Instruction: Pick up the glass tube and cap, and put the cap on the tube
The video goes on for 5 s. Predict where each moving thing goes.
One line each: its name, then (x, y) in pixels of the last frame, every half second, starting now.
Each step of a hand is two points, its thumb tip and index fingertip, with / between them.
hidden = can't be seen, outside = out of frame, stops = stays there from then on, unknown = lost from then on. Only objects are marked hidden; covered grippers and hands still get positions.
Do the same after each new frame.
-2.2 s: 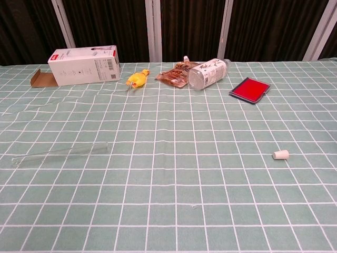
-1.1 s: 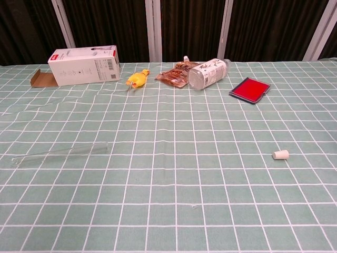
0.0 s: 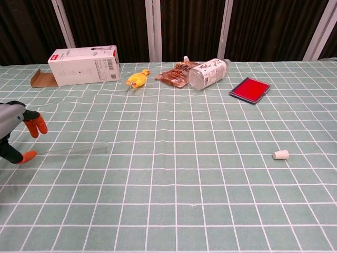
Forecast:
clear glass tube: (61, 154) (61, 154) (60, 154) (60, 152) (65, 141) (75, 116) (82, 88) (87, 63) (87, 65) (84, 61) (81, 62)
left robot hand: (36, 153)/(36, 137) (47, 160)/(44, 150) (52, 159)/(47, 153) (54, 159)/(46, 155) (57, 149)/(51, 146) (65, 122)/(61, 116) (70, 94)/(67, 88) (73, 70)/(72, 65) (74, 72)/(72, 68) (71, 68)/(70, 64) (68, 69)/(67, 65)
right robot hand: outside outside outside outside outside outside outside (302, 151)/(289, 127) (293, 158)/(286, 142) (287, 162)/(282, 149) (286, 161)/(282, 149)

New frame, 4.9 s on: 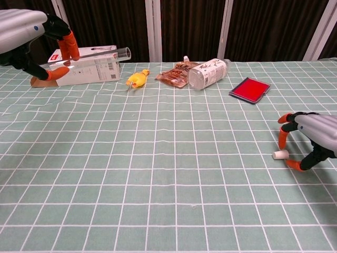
clear glass tube: (82, 62) (81, 63) (83, 62) (118, 78) (147, 89) (151, 91) (155, 95) (157, 95) (158, 96) (160, 97) (161, 98)
white stopper cap: (281, 155) (281, 155) (281, 147) (271, 96) (241, 62) (216, 63) (214, 64) (209, 65) (207, 66) stops
left robot hand: (68, 69)/(67, 65) (67, 70)/(66, 66) (71, 70)/(69, 66) (103, 89)/(101, 87) (132, 101)/(129, 99) (137, 104)/(134, 102) (143, 108)/(139, 106) (145, 107)/(140, 106) (146, 109)/(141, 108) (148, 109)/(143, 108) (150, 109)/(145, 109)
right robot hand: (286, 161)/(281, 149) (285, 160)/(284, 151) (284, 151)/(283, 142) (276, 101)/(275, 91) (246, 68)/(244, 56) (222, 67)/(219, 56) (220, 69)/(217, 57) (215, 70)/(212, 58) (213, 70)/(210, 59) stops

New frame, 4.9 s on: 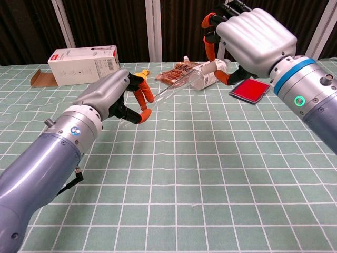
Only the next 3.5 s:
clear glass tube: (161, 98) (163, 98) (165, 100) (168, 99) (170, 96) (167, 94) (151, 100) (128, 123)
white stopper cap: (209, 68) (207, 69) (205, 72) (205, 72) (207, 70) (207, 69) (192, 84) (172, 119)
left robot hand: (150, 110)/(145, 110) (152, 110)/(146, 110) (155, 112)/(149, 111) (158, 112)/(153, 111) (160, 109)/(154, 109) (157, 105)/(152, 104) (141, 109)/(136, 107) (120, 128)/(116, 124)
right robot hand: (215, 72)/(212, 61) (212, 74)/(209, 62) (211, 76)/(208, 65) (211, 75)/(206, 64) (211, 74)/(206, 64) (221, 79)/(198, 28) (240, 74)/(218, 24) (249, 64)/(232, 12)

